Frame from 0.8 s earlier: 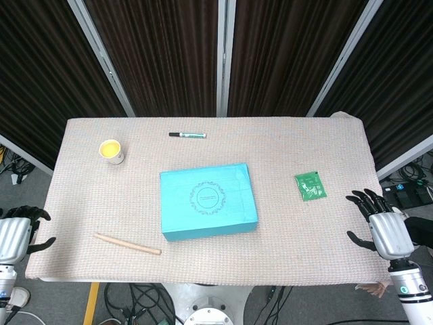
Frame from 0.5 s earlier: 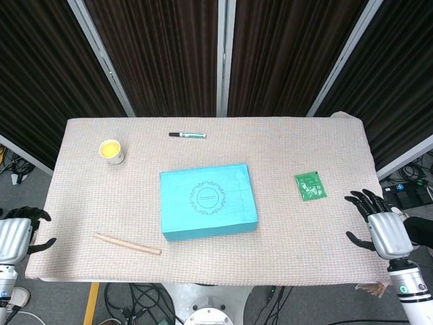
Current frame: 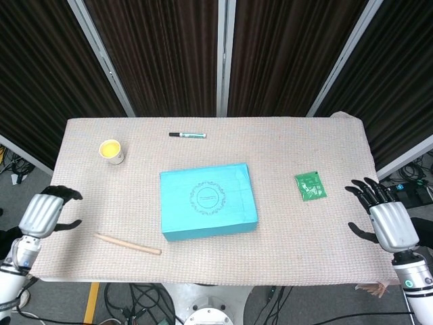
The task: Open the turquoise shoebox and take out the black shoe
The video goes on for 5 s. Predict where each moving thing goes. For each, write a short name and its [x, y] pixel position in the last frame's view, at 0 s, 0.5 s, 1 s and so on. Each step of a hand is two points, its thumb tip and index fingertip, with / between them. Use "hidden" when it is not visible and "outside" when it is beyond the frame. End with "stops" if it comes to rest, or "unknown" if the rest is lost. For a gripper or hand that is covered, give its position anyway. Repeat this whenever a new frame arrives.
turquoise shoebox: [208, 202] [208, 202] [208, 202] [212, 201] [219, 202] [222, 200] [223, 198] [215, 192] [206, 170] stops
black shoe: hidden hidden hidden hidden hidden hidden hidden [215, 199] [212, 192] [208, 191] [208, 192]
left robot hand: [82, 221]/[83, 198] [114, 199]/[129, 165] [158, 206]/[177, 177] [165, 205]/[183, 174] [172, 202]/[183, 181] [173, 200]/[181, 180] [172, 198]/[179, 178] [161, 189]/[170, 169] [157, 166]/[153, 151] [142, 164]/[143, 145] [121, 174]/[123, 153]
right robot hand: [348, 223]/[345, 188] [351, 224]/[348, 188] [350, 225]/[347, 188] [353, 225]/[350, 188] [353, 225]/[351, 189] [353, 226]/[352, 190] [353, 226]/[352, 190] [354, 227]/[353, 190] [353, 228]/[352, 192] [344, 229]/[339, 194] [319, 223]/[306, 190]

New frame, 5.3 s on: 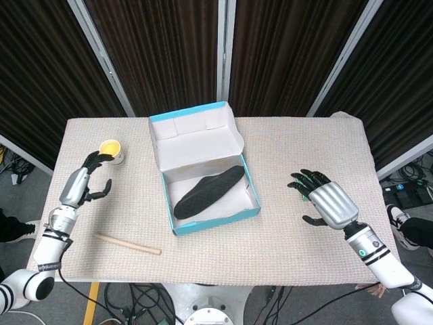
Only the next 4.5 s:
black shoe: [208, 192] [208, 192] [207, 191] [208, 194] [207, 199] [207, 188] [175, 172] [117, 197] [108, 208] [116, 213]
left robot hand: [111, 179]/[114, 158] [173, 195]/[184, 173] [181, 199]/[205, 173] [189, 203]/[211, 177] [197, 207]/[209, 184] [191, 198]/[208, 173] [156, 186]/[172, 157] [101, 211]/[115, 182] [69, 218]/[73, 185] [45, 219]/[36, 180]
right robot hand: [302, 217]/[287, 185] [328, 217]/[318, 182] [335, 218]/[327, 183] [339, 219]/[331, 183] [342, 219]/[336, 183] [342, 219]/[336, 183] [345, 219]/[339, 183] [345, 220]/[339, 184] [351, 224]/[348, 188] [360, 229]/[361, 193]

